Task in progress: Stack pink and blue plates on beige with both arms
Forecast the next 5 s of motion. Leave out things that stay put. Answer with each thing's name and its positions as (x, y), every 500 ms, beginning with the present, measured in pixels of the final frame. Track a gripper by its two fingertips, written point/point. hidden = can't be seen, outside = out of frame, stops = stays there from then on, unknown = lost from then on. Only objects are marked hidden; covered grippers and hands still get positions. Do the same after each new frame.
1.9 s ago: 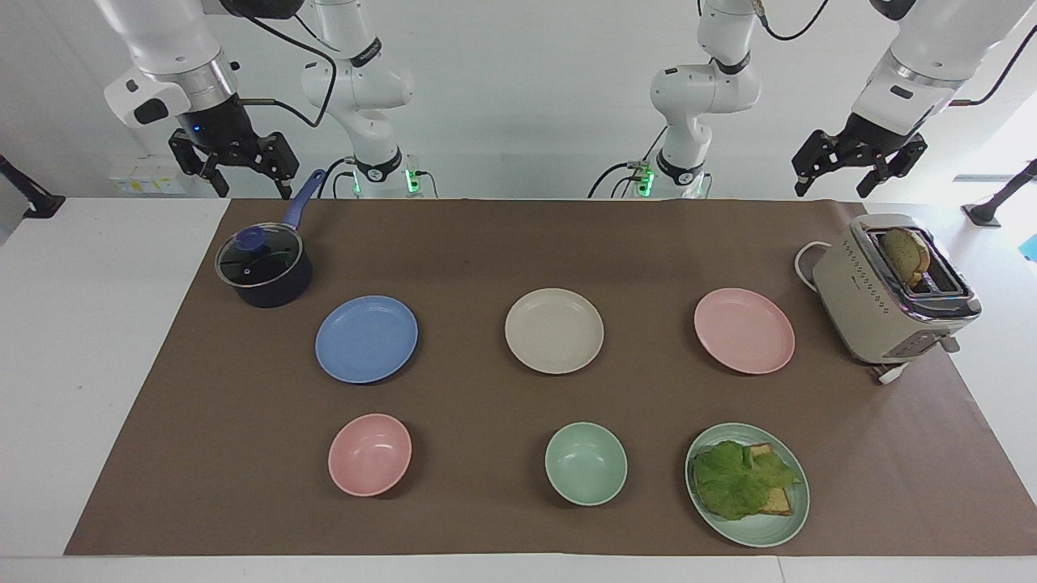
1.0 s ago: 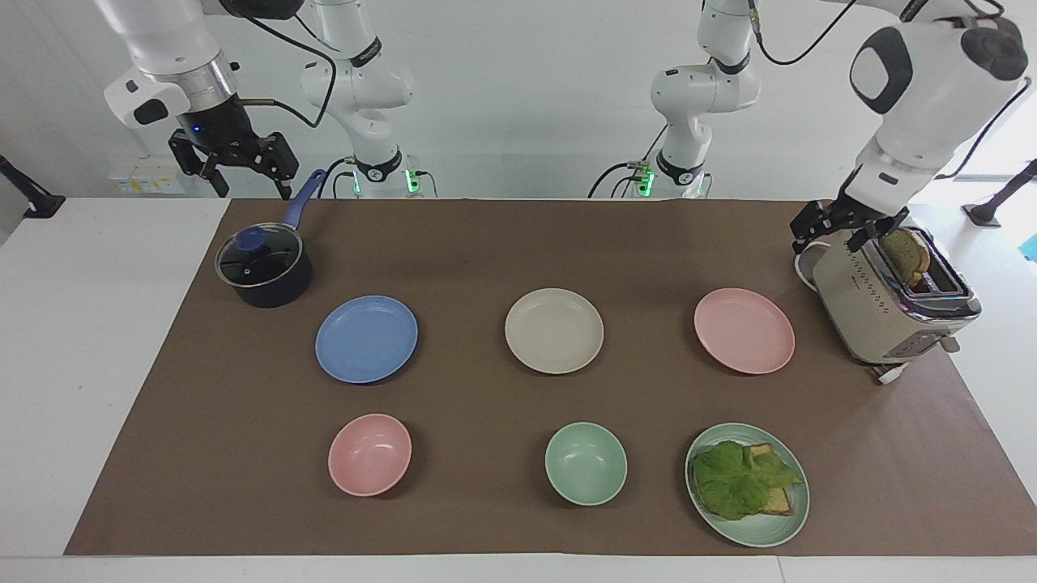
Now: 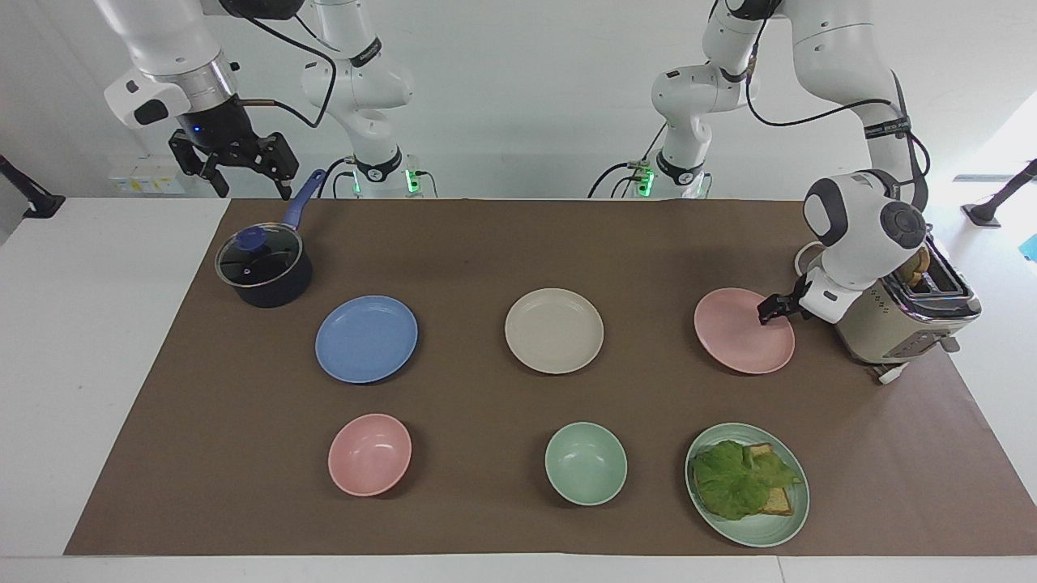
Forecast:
pink plate: (744, 330) (741, 330) (724, 327) (684, 323) (602, 320) (557, 321) stops
robot's left gripper: (766, 321)/(805, 315) (768, 320)/(783, 317) (773, 310)/(775, 309) (728, 310)/(730, 309) (642, 308)/(643, 308) (601, 311)/(603, 311) (592, 312)/(619, 310) (671, 310)/(713, 307) (785, 271)/(836, 271) (800, 242)/(854, 240) (804, 223)/(860, 221)
robot's right gripper: (227, 193)/(285, 196) (227, 193)/(285, 196) (227, 193)/(285, 196) (227, 193)/(285, 196) (226, 193)/(285, 196) (226, 193)/(285, 196) (226, 193)/(285, 196) (227, 194)/(285, 197) (225, 213)/(283, 215) (240, 268)/(295, 269) (259, 319)/(311, 318)

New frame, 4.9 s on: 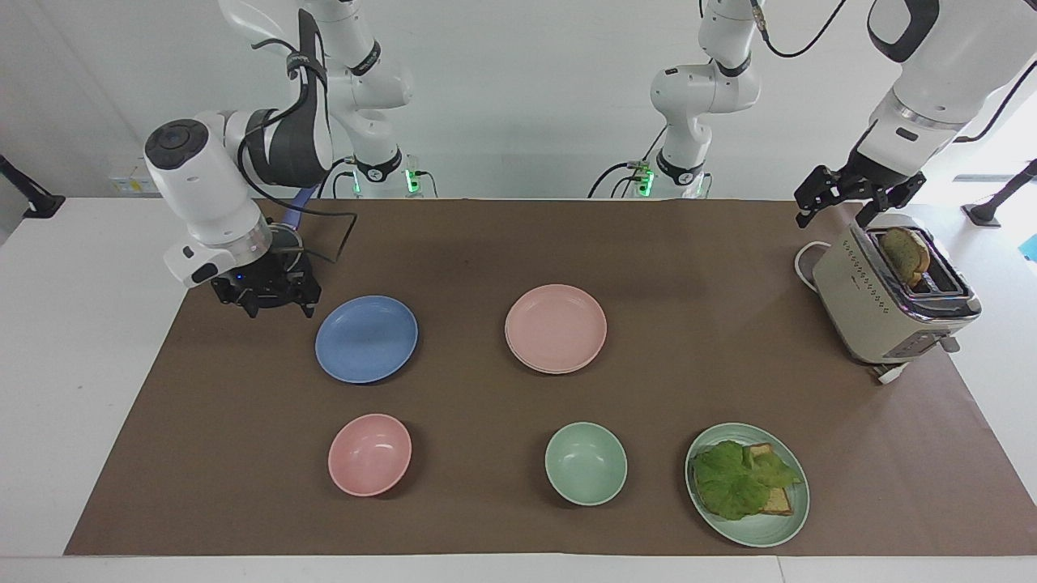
blue plate: (366, 338) (366, 338) (366, 338) (366, 338) (363, 344) (358, 308) (420, 299) (485, 299) (537, 312) (549, 320) (548, 324)
robot's right gripper: (256, 314)/(308, 314) (276, 340)/(324, 338) (287, 354)/(331, 350) (300, 355)/(329, 352) (313, 349)/(316, 349) (304, 312)/(306, 312) (334, 290)/(336, 290) (441, 291)/(444, 291) (487, 305)/(489, 305) (500, 316)/(502, 316) (492, 318)/(509, 318)

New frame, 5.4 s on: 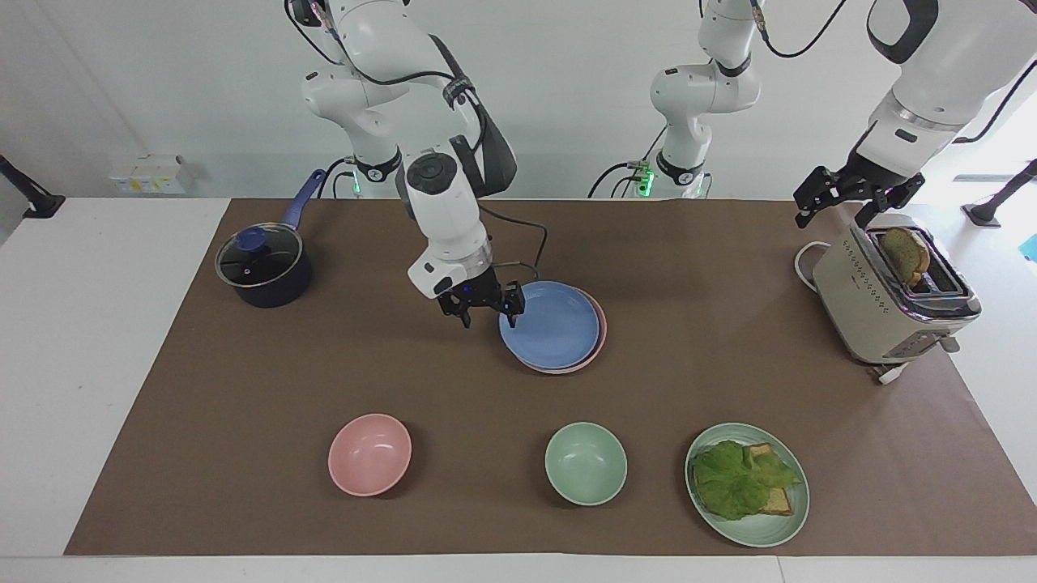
robot's right gripper: (466, 326)/(508, 326) (394, 313)/(445, 316) (319, 268)/(373, 270) (264, 231)/(321, 234) (224, 198)/(281, 203) (224, 190)/(282, 191) stops

